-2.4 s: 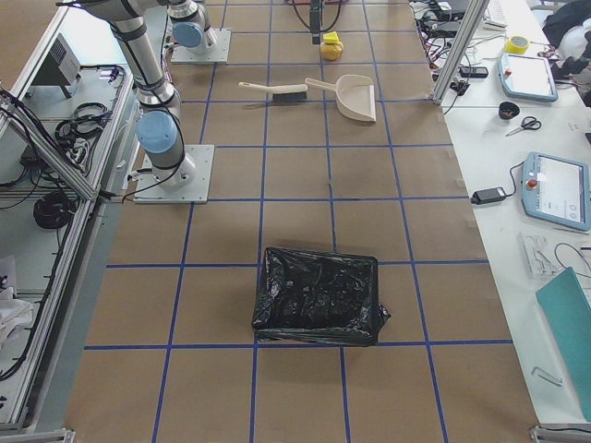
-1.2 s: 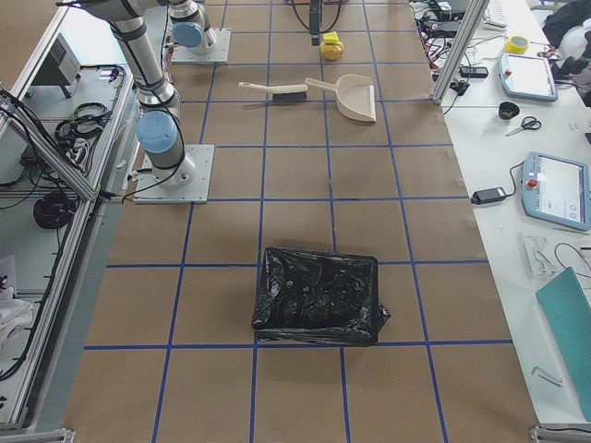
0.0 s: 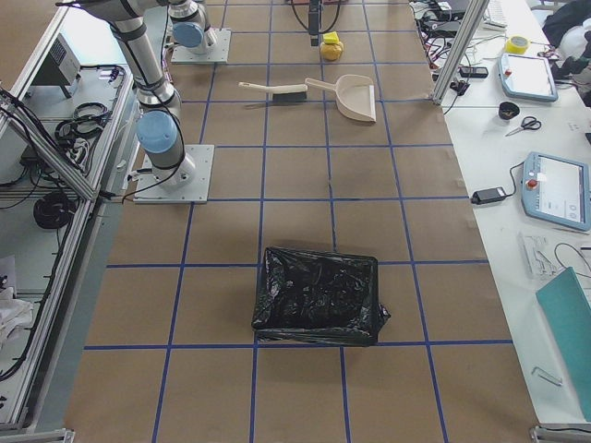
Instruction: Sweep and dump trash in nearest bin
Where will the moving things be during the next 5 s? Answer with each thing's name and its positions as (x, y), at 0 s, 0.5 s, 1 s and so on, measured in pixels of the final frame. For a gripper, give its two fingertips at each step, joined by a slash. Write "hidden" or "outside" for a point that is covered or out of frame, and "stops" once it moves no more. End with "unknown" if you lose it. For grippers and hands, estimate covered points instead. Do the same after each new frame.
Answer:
beige dustpan: (350, 96) (350, 96) (350, 96) (350, 96) (350, 96) (350, 96) (350, 96) (350, 96) (350, 96) (356, 91) (362, 87)
robot's left gripper: outside outside outside outside/(331, 1) (339, 1)/(341, 13) (337, 28)/(337, 40) (330, 54)/(329, 67) (324, 70)/(322, 83) (319, 81)/(317, 93) (316, 85)/(314, 94) (318, 84)/(317, 89)
robot's right gripper: (318, 31)/(315, 47) (316, 33)/(313, 49) (316, 34)/(313, 50) (296, 40)/(294, 54) (268, 57)/(268, 70) (263, 77)/(263, 91) (259, 78)/(259, 92) (255, 82)/(255, 92) (254, 84)/(254, 93) (252, 86)/(252, 94) (252, 88)/(252, 92)

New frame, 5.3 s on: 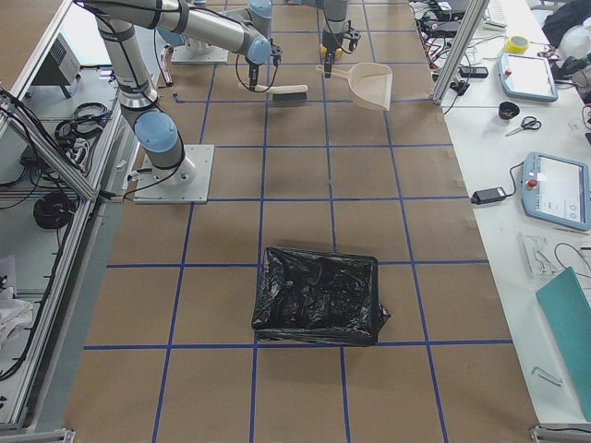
beige hand brush with dark bristles: (278, 90) (279, 90) (281, 86) (286, 79) (292, 68) (298, 56) (303, 52) (308, 51) (312, 50) (311, 50) (314, 47)
beige dustpan: (365, 84) (380, 36) (372, 10) (351, 2) (342, 8) (332, 14) (331, 17) (332, 19) stops
robot's left gripper: (329, 73)/(327, 78) (349, 28)/(348, 32) outside outside outside outside outside stops
robot's right gripper: (252, 87)/(251, 92) (252, 87)/(252, 91) (254, 83)/(253, 88) (257, 73)/(255, 77) (260, 59)/(257, 62) (275, 43)/(271, 46) (287, 38)/(283, 41) (290, 37)/(287, 40) stops

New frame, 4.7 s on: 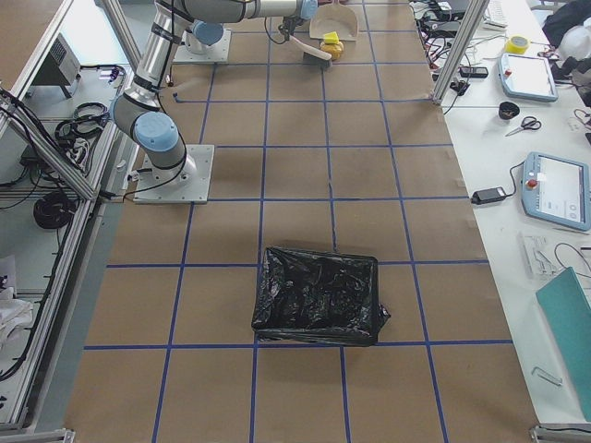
beige hand brush with dark bristles: (311, 51) (316, 43) (322, 36) (327, 29) (323, 30) (319, 39) (309, 58) (299, 78) (290, 87) stops
beige dustpan: (333, 21) (333, 21) (333, 21) (333, 21) (333, 21) (334, 23) (336, 14) (337, 2) hidden hidden hidden
yellow sponge: (331, 39) (332, 31) (332, 24) (333, 17) (333, 17) (332, 18) hidden hidden hidden hidden hidden
orange-yellow potato-like lump: (330, 52) (335, 42) (339, 33) (344, 24) (344, 22) (344, 24) (345, 14) (346, 0) hidden hidden hidden
small bread piece: (337, 46) hidden hidden hidden hidden (330, 28) (330, 16) (330, 1) hidden hidden hidden
robot's left gripper: outside outside outside outside outside (338, 1)/outside outside outside outside outside outside
robot's right gripper: (291, 39)/(288, 42) (296, 36)/(293, 40) (299, 34)/(297, 38) (300, 31)/(301, 35) (300, 30)/(301, 35) (293, 36)/(294, 40) (283, 56)/(283, 60) (272, 75)/(272, 79) (264, 82)/(264, 86) stops

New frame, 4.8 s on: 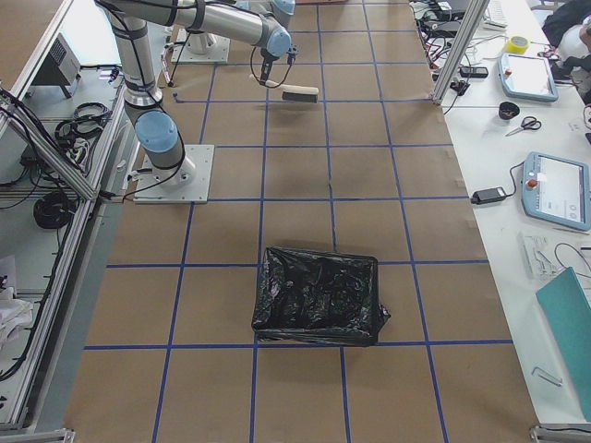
beige dustpan: hidden hidden hidden hidden hidden hidden hidden (372, 12) (367, 40) (362, 66) (356, 78)
robot's left gripper: outside outside outside outside outside outside outside outside (344, 19)/(341, 24) (326, 53)/(325, 58) (318, 71)/(317, 76)
robot's right gripper: (263, 82)/(262, 86) (263, 83)/(262, 86) (263, 84)/(262, 88) (266, 85)/(265, 89) (268, 81)/(266, 90) (278, 70)/(277, 81) (295, 46)/(296, 63) (304, 52)/(307, 69) (310, 51)/(310, 70) (312, 48)/(311, 67) (314, 49)/(310, 68)

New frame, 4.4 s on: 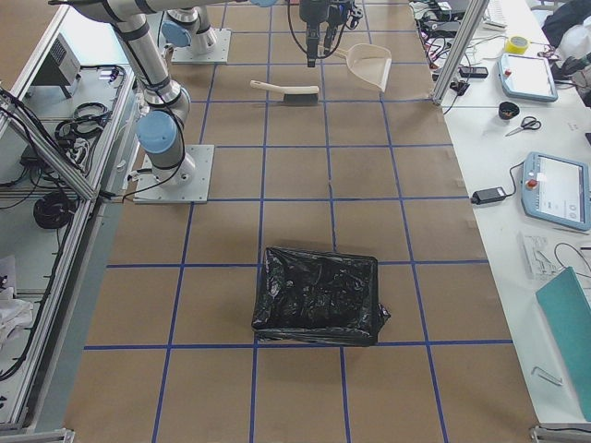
beige dustpan: (363, 65) (357, 76) (350, 88) (347, 94) stops
robot's left gripper: (328, 50)/(326, 55) (319, 69)/(318, 74) (315, 77)/(313, 82) (314, 80)/(312, 84) (314, 80)/(312, 85) (313, 81)/(312, 86) (313, 82)/(312, 88) (318, 67)/(319, 80) (335, 25)/(336, 37) outside outside

